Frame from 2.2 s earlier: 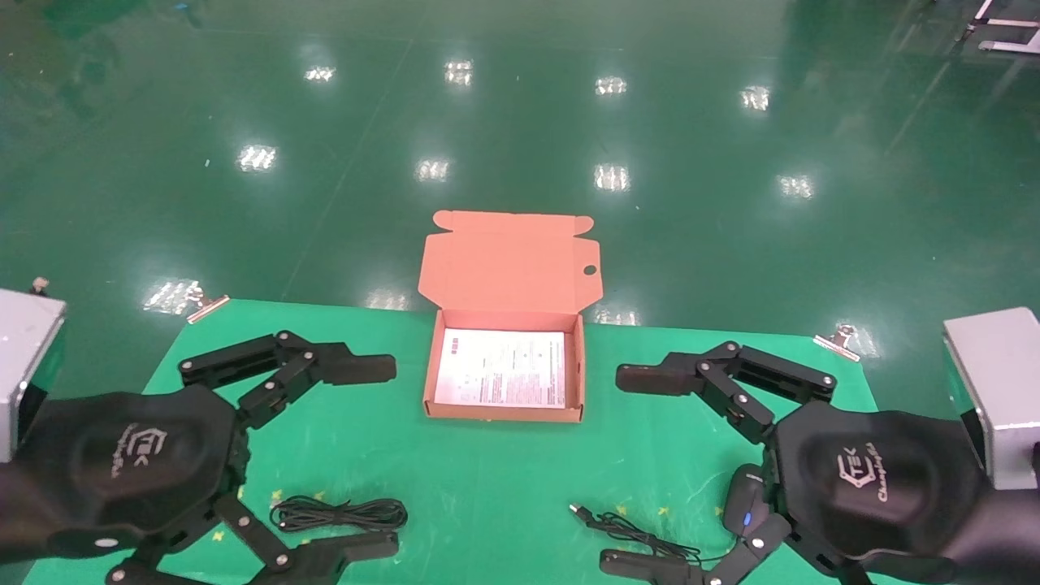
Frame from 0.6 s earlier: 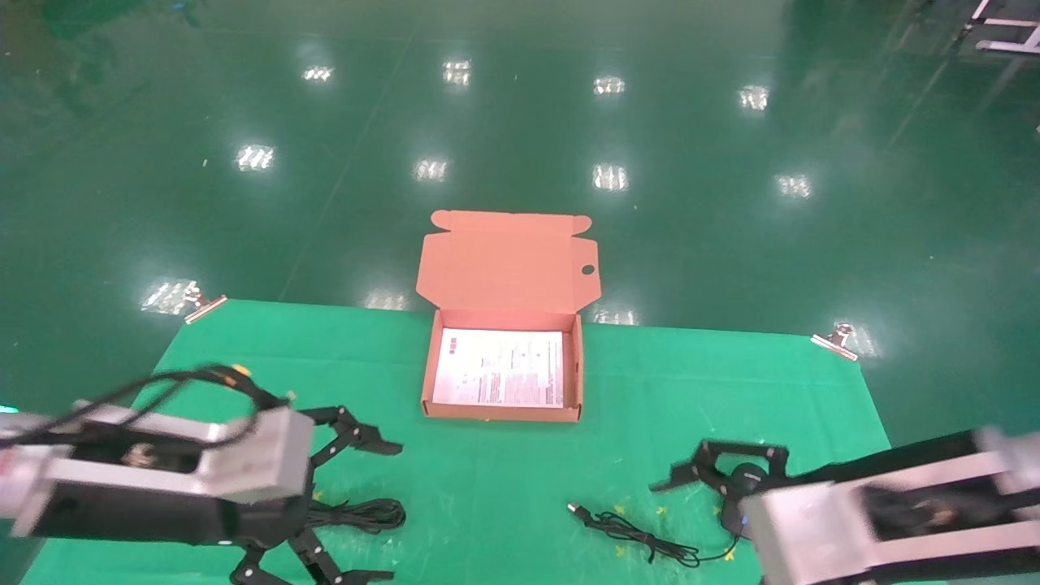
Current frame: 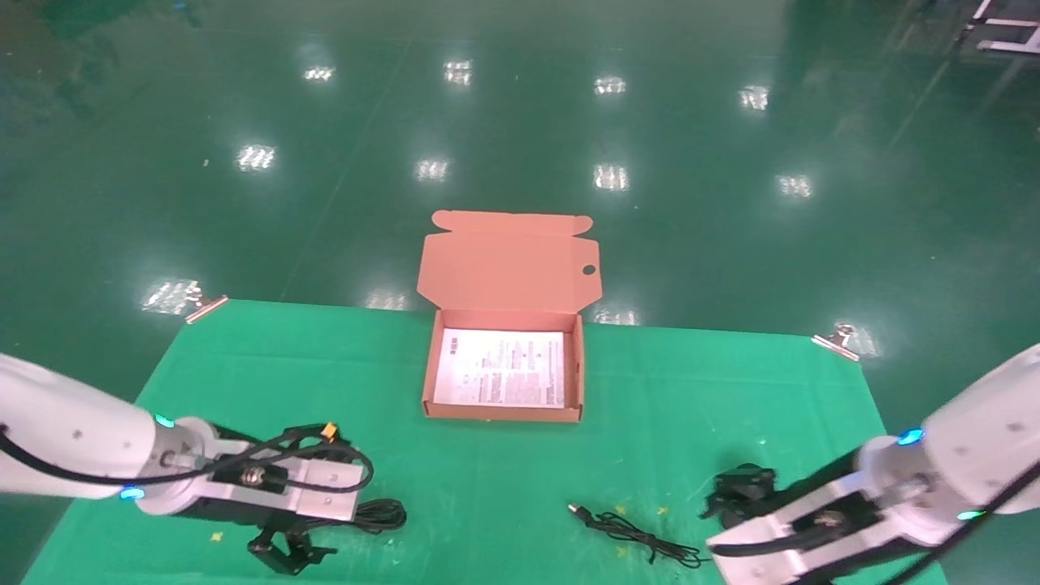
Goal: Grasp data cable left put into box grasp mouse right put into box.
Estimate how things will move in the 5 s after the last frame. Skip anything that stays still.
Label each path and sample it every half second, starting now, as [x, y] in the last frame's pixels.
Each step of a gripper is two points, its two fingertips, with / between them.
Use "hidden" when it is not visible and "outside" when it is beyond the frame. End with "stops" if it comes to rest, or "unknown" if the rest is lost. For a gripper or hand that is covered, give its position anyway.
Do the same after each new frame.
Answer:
coiled black data cable: [338, 514] [338, 514] [338, 514] [338, 514] [338, 514] [339, 514] [341, 513] [343, 435] [358, 300] [371, 236] [336, 239]
black wired mouse: [746, 501] [746, 501] [746, 501] hidden hidden hidden hidden hidden [610, 302] [567, 229] [550, 243]
robot's left gripper: [338, 554]/[357, 478] [341, 551]/[346, 484] [346, 554]/[344, 493] [341, 553]/[338, 492] [340, 551]/[338, 493] [342, 545]/[340, 501] [343, 531]/[343, 514] [335, 457]/[334, 449] [353, 319]/[353, 311] [374, 228]/[373, 219] [336, 244]/[336, 236]
robot's right gripper: outside/[708, 538] outside/[688, 534] outside/[666, 523] [683, 578]/[663, 512] [680, 572]/[662, 511] [676, 565]/[663, 523] [670, 551]/[665, 537] [671, 447]/[670, 442] [611, 259]/[611, 255] [531, 152]/[531, 148] [516, 166]/[516, 161]

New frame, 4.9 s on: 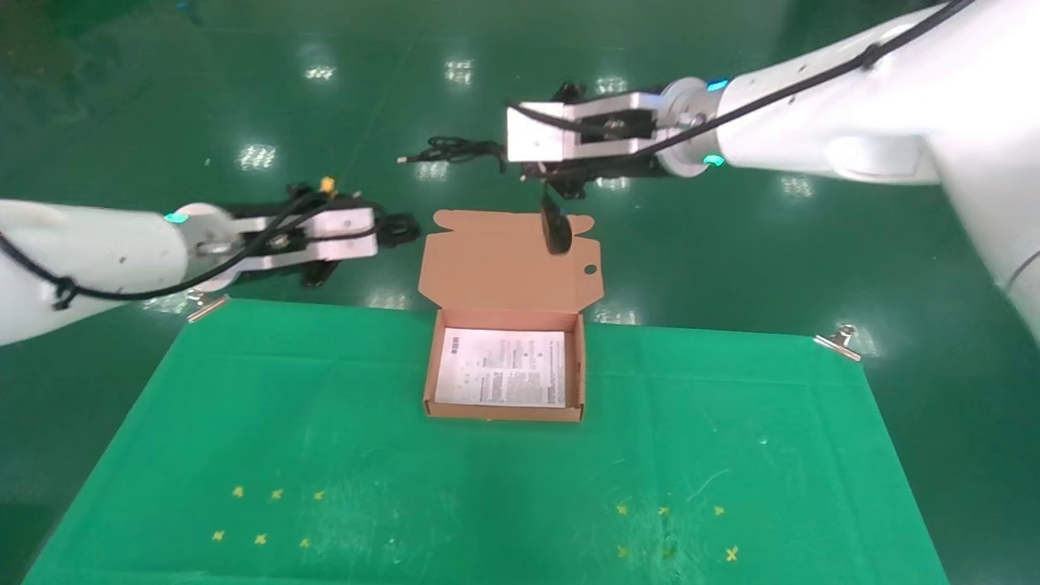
coiled black data cable: [353, 234] [283, 254] [272, 255] [273, 255] [273, 255] [320, 276] [439, 328] [502, 350] [519, 361] stops
black wired mouse: [556, 226] [527, 306] [500, 351] [466, 379] [484, 387] [487, 387] [492, 388] stops
robot's left gripper: [350, 236]/[350, 227] [277, 264]/[276, 256] [262, 268]/[261, 259] [262, 268]/[261, 259] [262, 268]/[261, 260] [286, 278]/[285, 270] [414, 327]/[414, 319] [494, 353]/[494, 345] [498, 357]/[498, 346] [488, 293]/[482, 268] [481, 295]/[461, 250]
robot's right gripper: [516, 153]/[516, 149] [507, 226]/[507, 222] [466, 289]/[466, 285] [460, 331]/[460, 327] [509, 354]/[510, 350] [514, 358]/[516, 352] [590, 325]/[597, 301] [672, 337]/[689, 281] [682, 342]/[703, 276] [709, 303]/[721, 230] [707, 322]/[713, 247]

